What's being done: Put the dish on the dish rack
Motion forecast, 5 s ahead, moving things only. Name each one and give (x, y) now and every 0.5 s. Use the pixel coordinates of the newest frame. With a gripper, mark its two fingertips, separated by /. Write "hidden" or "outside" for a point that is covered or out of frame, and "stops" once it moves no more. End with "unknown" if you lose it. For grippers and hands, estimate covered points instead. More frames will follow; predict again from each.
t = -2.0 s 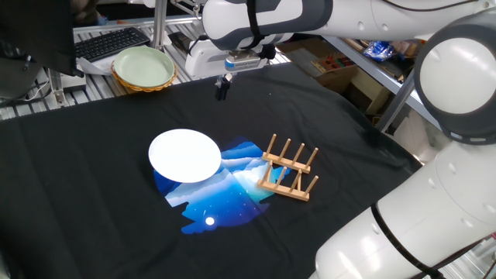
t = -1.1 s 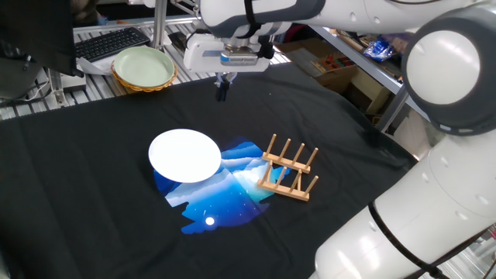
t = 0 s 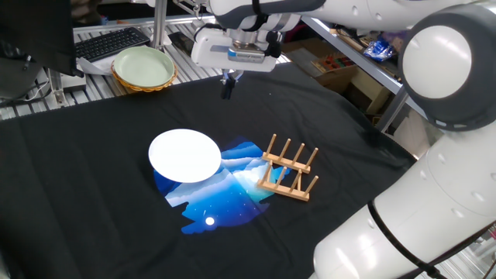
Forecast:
gripper: (225, 99)/(225, 99) (225, 99)/(225, 99) (226, 106)/(226, 106) (227, 112)/(227, 112) (227, 112)/(227, 112) (229, 112)/(229, 112) (229, 112)/(229, 112) (228, 112)/(228, 112) (229, 115)/(229, 115) (232, 127)/(232, 127) (228, 135)/(228, 135)

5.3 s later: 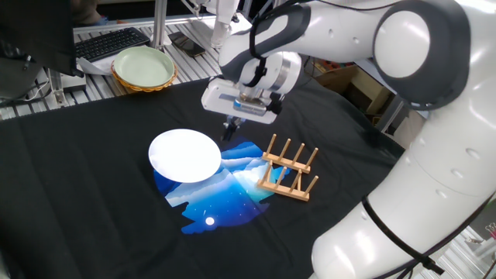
gripper: (225, 140)/(225, 140) (222, 148)/(222, 148) (223, 154)/(223, 154) (222, 159)/(222, 159) stops

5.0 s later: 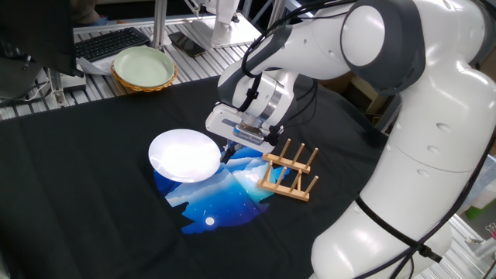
gripper: (223, 163)/(223, 163) (223, 163)/(223, 163) (223, 163)/(223, 163) (223, 163)/(223, 163) (232, 166)/(213, 159) (232, 169)/(208, 160) (227, 172)/(204, 160) (226, 173)/(202, 161) (224, 174)/(200, 161) (222, 171)/(198, 159) (221, 169)/(197, 157)

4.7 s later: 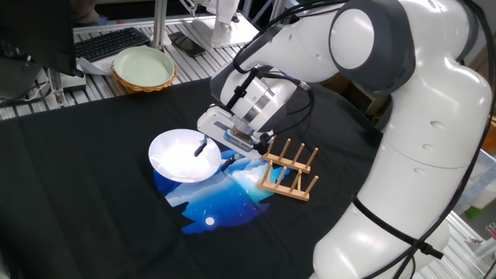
white plate: (184, 156) (184, 156) (184, 156) (184, 156) (184, 156) (183, 155) (175, 153) (175, 153) (175, 153) (175, 151) (178, 150)
gripper: (221, 169)/(197, 157) (221, 168)/(197, 157) (221, 169)/(197, 157) (219, 169)/(196, 156) (219, 168)/(196, 156) (219, 168)/(196, 156) (219, 168)/(196, 156) (219, 168)/(196, 156) (208, 160)/(207, 159) (208, 156)/(207, 155) (211, 151)/(210, 151)

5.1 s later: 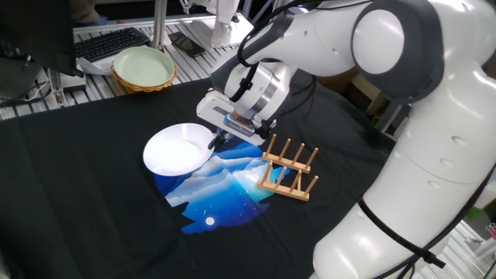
white plate: (179, 150) (182, 150) (189, 150) (193, 150) (198, 148) (202, 147) (209, 145) (220, 141) (225, 141) stops
gripper: (211, 150)/(211, 150) (214, 148)/(214, 147) (218, 144)/(217, 144) (223, 140)/(223, 140) (225, 134)/(225, 134) (229, 132)/(228, 132) (235, 127)/(234, 127) (244, 124)/(244, 124) (247, 124)/(247, 124) stops

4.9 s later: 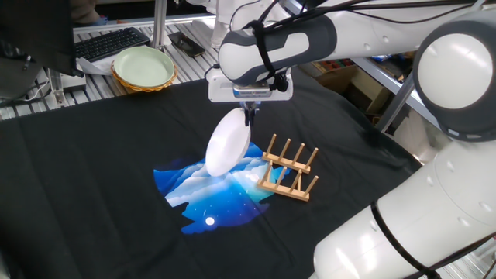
white plate: (228, 142) (228, 141) (228, 140) (231, 140) (240, 138) (260, 132) (267, 132) (285, 129) (293, 128) (298, 127) (298, 126)
gripper: (249, 125)/(249, 125) (249, 125)/(249, 125) (249, 125)/(249, 125) (250, 125)/(250, 125) (259, 121)/(258, 121) (278, 114)/(277, 114) (285, 113)/(284, 113) (303, 108)/(302, 108) (312, 107)/(311, 107) (317, 107)/(316, 107) (317, 107)/(317, 107)

